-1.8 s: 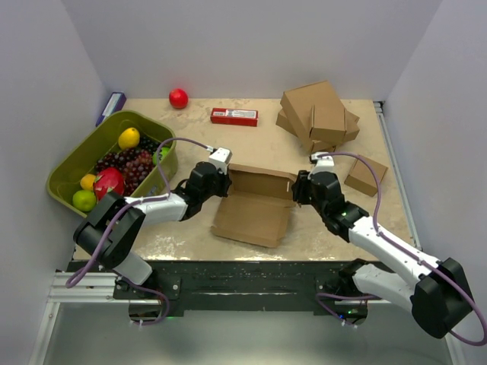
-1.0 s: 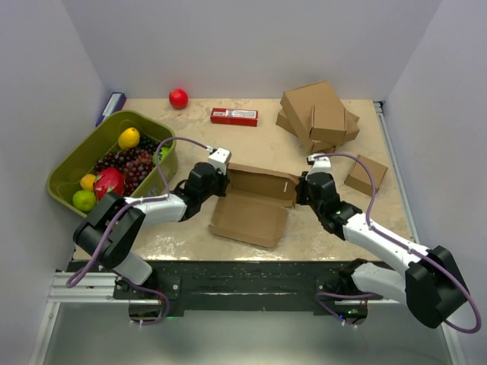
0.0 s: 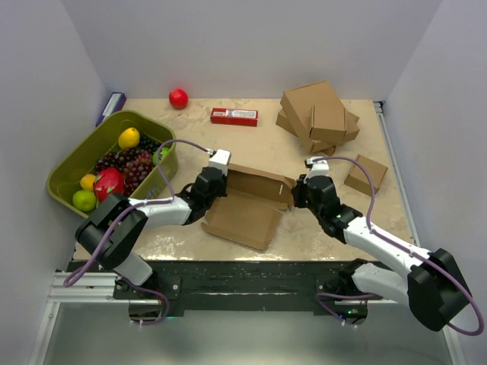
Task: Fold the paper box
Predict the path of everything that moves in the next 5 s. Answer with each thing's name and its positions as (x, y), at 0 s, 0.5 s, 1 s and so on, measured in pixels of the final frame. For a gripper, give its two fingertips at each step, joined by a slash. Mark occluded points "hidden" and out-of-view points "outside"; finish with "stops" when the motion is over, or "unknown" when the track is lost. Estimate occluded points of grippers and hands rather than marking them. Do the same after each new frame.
robot's left gripper: (221, 177)/(222, 177) (223, 178)/(224, 178) (217, 178)/(231, 183) (210, 180)/(231, 187) (198, 165)/(221, 171) (210, 166)/(226, 170) (216, 169)/(228, 172) (218, 170)/(227, 172) stops
robot's right gripper: (294, 190)/(294, 190) (294, 190)/(294, 190) (294, 189)/(298, 189) (288, 186)/(310, 186) (287, 177)/(307, 179) (274, 182)/(286, 186) (277, 180)/(286, 184) (277, 179)/(287, 182) (277, 177)/(285, 180) stops

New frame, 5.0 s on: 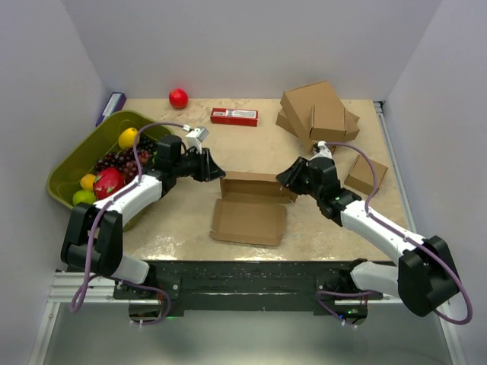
robot's right gripper: (278, 176)/(283, 179) (275, 177)/(279, 179) (276, 179)/(277, 180) (279, 174)/(287, 182) (276, 203)/(279, 204) (276, 226)/(279, 226) (279, 228)/(281, 228) (275, 227)/(281, 227) (284, 208)/(293, 211) (281, 202)/(288, 206) (284, 199)/(290, 202)

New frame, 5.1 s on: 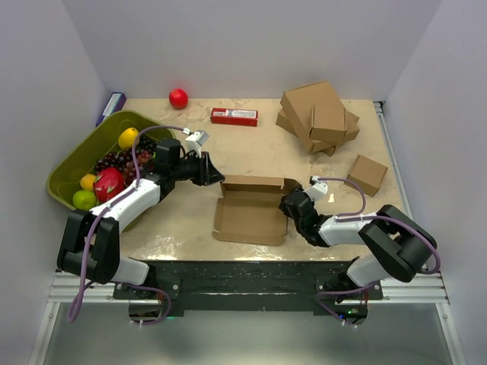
robot's right gripper: (283, 197)/(290, 201) (282, 192)/(286, 194) (278, 194)/(280, 194) (274, 193)/(278, 193) (262, 191)/(280, 192) (288, 187)/(310, 188) (290, 194)/(305, 195) (291, 194)/(292, 194) (289, 192)/(290, 192) (286, 197)/(291, 197) (284, 219)/(284, 219)

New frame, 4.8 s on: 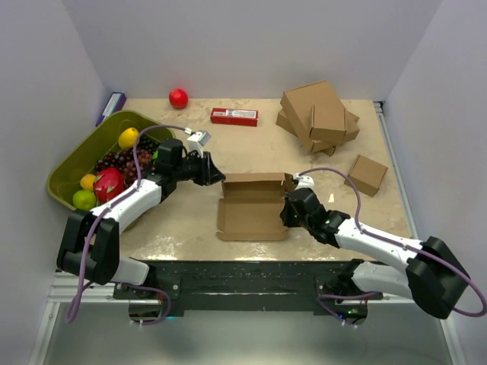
robot's right gripper: (281, 214)/(282, 214) (286, 221)/(286, 221) (287, 212)/(297, 214) (292, 191)/(305, 193) (295, 187)/(295, 187) (291, 188)/(291, 188) (286, 191)/(286, 191) (275, 196)/(285, 195) (290, 170)/(312, 172) (292, 184)/(311, 186) (286, 184)/(304, 183)

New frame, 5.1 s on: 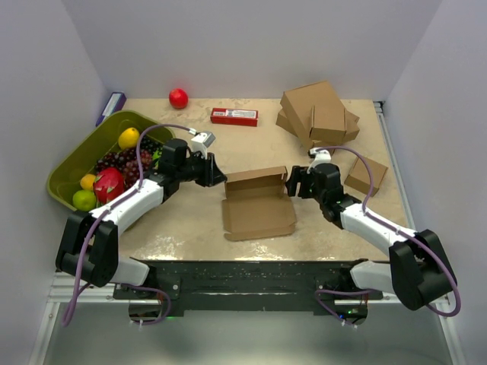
brown cardboard box with flaps: (258, 202) (259, 201) (259, 200) (260, 198) (260, 196) (261, 194) stops
robot's right gripper: (286, 184)/(304, 182) (284, 182)/(300, 180) (281, 183)/(295, 180) (278, 177)/(290, 173) (275, 174)/(285, 171) (276, 171)/(282, 169) (274, 170)/(285, 167) (272, 166)/(281, 163) (271, 164)/(277, 162) stops

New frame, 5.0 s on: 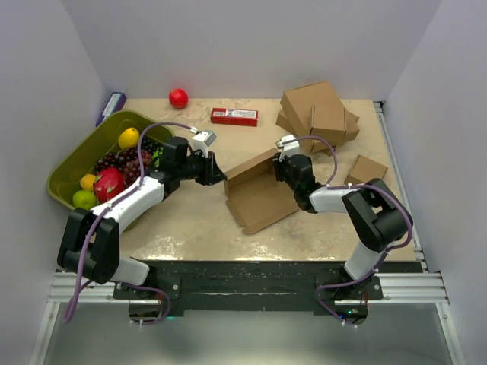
robot's left gripper: (223, 176)/(226, 177) (224, 176)/(226, 177) (224, 176)/(226, 177) (224, 176)/(226, 177) (223, 176)/(227, 178) (215, 175)/(230, 182) (208, 167)/(225, 175) (223, 145)/(242, 155) (246, 159)/(261, 176) (248, 163)/(255, 172) (237, 158)/(243, 163)
robot's right gripper: (273, 162)/(275, 162) (275, 162)/(276, 162) (276, 162)/(278, 162) (277, 162)/(279, 162) (275, 166)/(282, 166) (271, 171)/(296, 170) (284, 162)/(308, 163) (287, 158)/(311, 161) (293, 164)/(317, 168) stops

